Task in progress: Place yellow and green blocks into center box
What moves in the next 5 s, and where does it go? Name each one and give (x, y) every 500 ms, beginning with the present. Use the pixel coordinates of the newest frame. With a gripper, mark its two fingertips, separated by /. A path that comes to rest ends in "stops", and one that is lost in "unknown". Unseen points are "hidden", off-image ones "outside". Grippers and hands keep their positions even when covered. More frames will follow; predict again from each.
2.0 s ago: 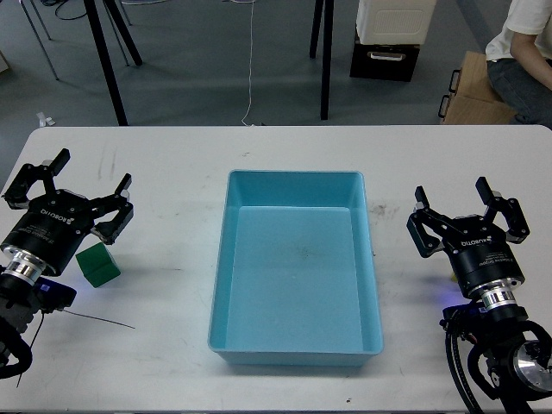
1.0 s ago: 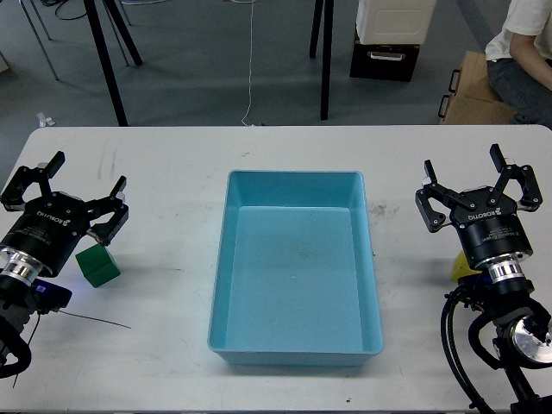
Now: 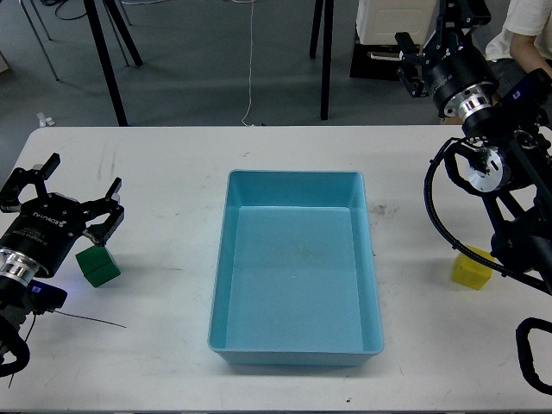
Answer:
yellow block: (473, 267) (473, 267) (473, 267) (473, 267) (473, 267) (473, 267) (472, 268) (470, 269) (472, 271) (444, 157) (337, 173)
robot's left gripper: (63, 159)/(120, 182) (59, 165)/(115, 187) (57, 168)/(113, 190) (68, 172)/(123, 193) (67, 173)/(122, 193) (68, 174)/(122, 194) (65, 175)/(120, 194) stops
robot's right gripper: outside/(401, 26) outside (303, 80)/(331, 33) (439, 170)/(461, 118) (474, 260)/(488, 212) (480, 281)/(495, 238) (466, 286)/(479, 246) (455, 288)/(464, 256) (457, 272)/(458, 266) (427, 155)/(428, 149) (309, 194)/(309, 187)

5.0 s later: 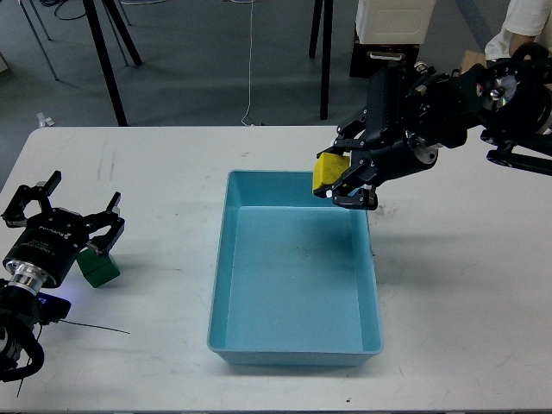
yellow block: (332, 174) (297, 244) (289, 263) stops
green block: (98, 264) (98, 264) (98, 264) (98, 264) (98, 264) (98, 264) (98, 264) (98, 264) (98, 264) (98, 264) (95, 228)
robot's left gripper: (64, 179)/(118, 199) (64, 180)/(118, 200) (64, 180)/(118, 200) (58, 170)/(113, 193) outside/(1, 146) (16, 138)/outside (74, 216)/(38, 181) (118, 250)/(91, 211) (109, 258)/(80, 225) (111, 266)/(85, 238) (98, 264)/(88, 254)
robot's right gripper: (307, 197)/(307, 190) (283, 251)/(282, 239) (299, 272)/(296, 224) (288, 203)/(296, 154) (146, 83)/(180, 52) (246, 29)/(263, 36) (504, 9)/(484, 39) outside outside outside outside

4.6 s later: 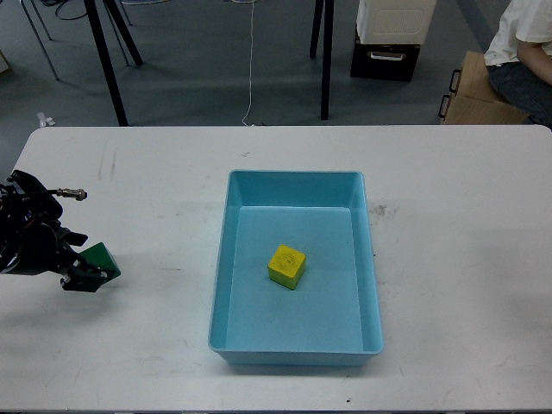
green block: (98, 264) (95, 224) (91, 183) (167, 136) (265, 186) (285, 226) (287, 246) (289, 259) stops
robot's left gripper: (110, 265)/(84, 238) (97, 264)/(89, 256) (90, 183)/(86, 178) (172, 124)/(168, 117) (281, 197)/(279, 188) (287, 228)/(286, 216) (287, 252)/(285, 230) (289, 270)/(284, 223) (310, 260)/(301, 204) (276, 149)/(256, 141) (119, 101)/(172, 141)
robot's right gripper: outside outside outside outside outside outside outside outside outside (535, 114)/(514, 144) (514, 112)/(456, 143)

